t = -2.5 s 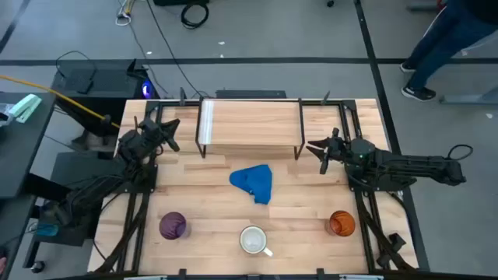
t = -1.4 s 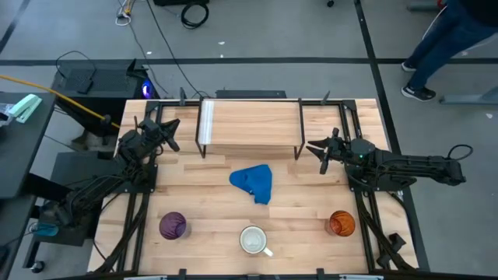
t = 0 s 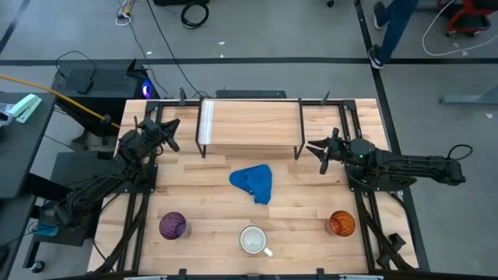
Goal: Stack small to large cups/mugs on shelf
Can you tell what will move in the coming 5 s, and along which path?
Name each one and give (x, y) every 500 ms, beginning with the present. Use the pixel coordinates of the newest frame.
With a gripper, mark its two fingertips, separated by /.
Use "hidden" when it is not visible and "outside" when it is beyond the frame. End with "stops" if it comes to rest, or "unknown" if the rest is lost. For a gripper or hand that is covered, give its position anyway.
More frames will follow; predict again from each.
robot's left gripper: (179, 120)/(180, 121) (179, 120)/(180, 120) (179, 119)/(179, 119) (179, 118)/(179, 118) (150, 107)/(149, 107) (116, 113)/(116, 113) (128, 112)/(128, 114) (169, 122)/(169, 123) (182, 143)/(182, 143) (161, 156)/(162, 156) (160, 155)/(160, 156)
robot's right gripper: (306, 146)/(308, 141) (306, 146)/(308, 141) (310, 135)/(311, 133) (327, 123)/(325, 121) (352, 114)/(348, 111) (352, 113)/(348, 109) (331, 113)/(330, 110) (315, 140)/(316, 137) (325, 169)/(327, 165) (347, 196)/(350, 192) (349, 222)/(354, 219)

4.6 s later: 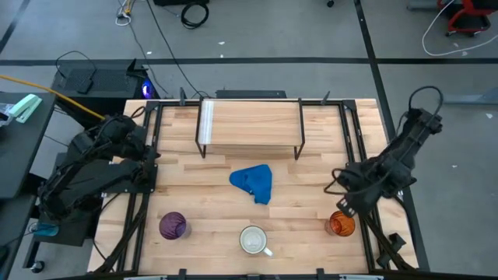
orange translucent cup: (341, 224) (341, 224) (341, 224) (341, 224) (342, 225) (342, 225) (342, 225) (341, 224) (332, 215) (312, 191) (293, 170)
robot's right gripper: (349, 205)/(353, 201) (350, 224)/(355, 221) (351, 221)/(355, 218) (350, 220)/(355, 218) (349, 222)/(354, 219) (351, 218)/(356, 216) (350, 221)/(355, 219) (350, 220)/(354, 219) (344, 215)/(344, 215) (321, 183)/(321, 183) (302, 165)/(303, 165)

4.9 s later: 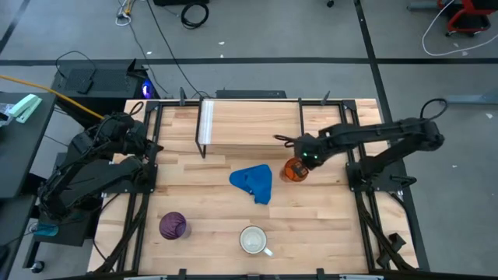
orange translucent cup: (296, 170) (285, 170) (271, 166) (257, 162) (260, 164) (263, 167) (271, 171) (286, 177) stops
robot's right gripper: (304, 165)/(304, 165) (292, 163)/(292, 163) (291, 154)/(291, 154) (262, 153)/(262, 153) (235, 159)/(235, 159) (254, 155)/(254, 155) (285, 162)/(285, 161) (292, 168)/(292, 168) stops

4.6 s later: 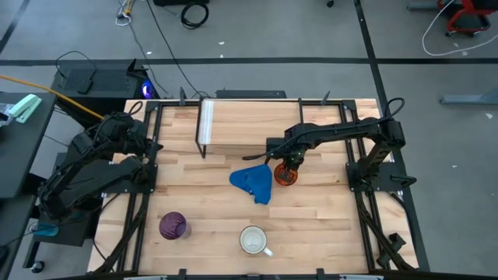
blue cloth: (253, 183) (253, 183) (253, 183) (253, 183) (253, 183) (254, 186) (259, 199) (270, 213) (281, 227) (294, 242) (305, 251)
robot's right gripper: (291, 167)/(291, 166) (290, 168)/(292, 164) (274, 167)/(276, 163) (264, 183)/(264, 179) (255, 188)/(256, 184) (259, 195)/(259, 192) (266, 202)/(266, 201) (279, 217)/(279, 217) (290, 235)/(290, 235) (305, 254)/(305, 254) (324, 269)/(324, 269)

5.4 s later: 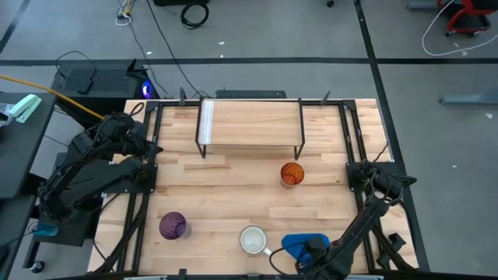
robot's left gripper: (163, 149)/(164, 150) (163, 150)/(164, 150) (172, 151)/(173, 152) (146, 129)/(145, 130) (135, 150)/(135, 150) (132, 152)/(132, 152) (59, 129)/(59, 129) (87, 56)/(87, 56) (145, 68)/(145, 68) (155, 111)/(155, 111) (155, 123)/(155, 123)
robot's right gripper: (321, 265)/(322, 264) (323, 259)/(329, 257) (314, 210)/(321, 208) (308, 170)/(312, 167) (309, 168)/(314, 164) (309, 168)/(313, 164) (306, 170)/(310, 165) (305, 172)/(308, 167) stops

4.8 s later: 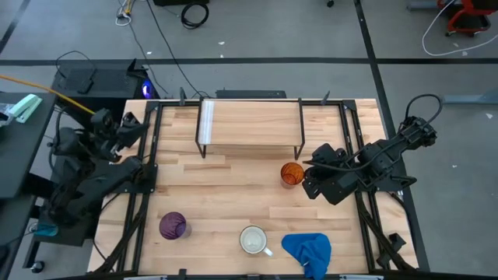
purple translucent cup: (174, 226) (174, 226) (174, 226) (174, 226) (174, 226) (174, 226) (174, 226) (174, 226) (178, 219) (188, 203) (199, 187)
robot's left gripper: (150, 125)/(150, 125) (166, 122)/(166, 122) (180, 148)/(179, 149) (182, 187)/(182, 187) (164, 195)/(164, 195) (156, 209)/(157, 211) (162, 211)/(166, 215) (164, 213)/(170, 218) (166, 214)/(170, 217) (172, 210)/(173, 210) (192, 180)/(192, 180)

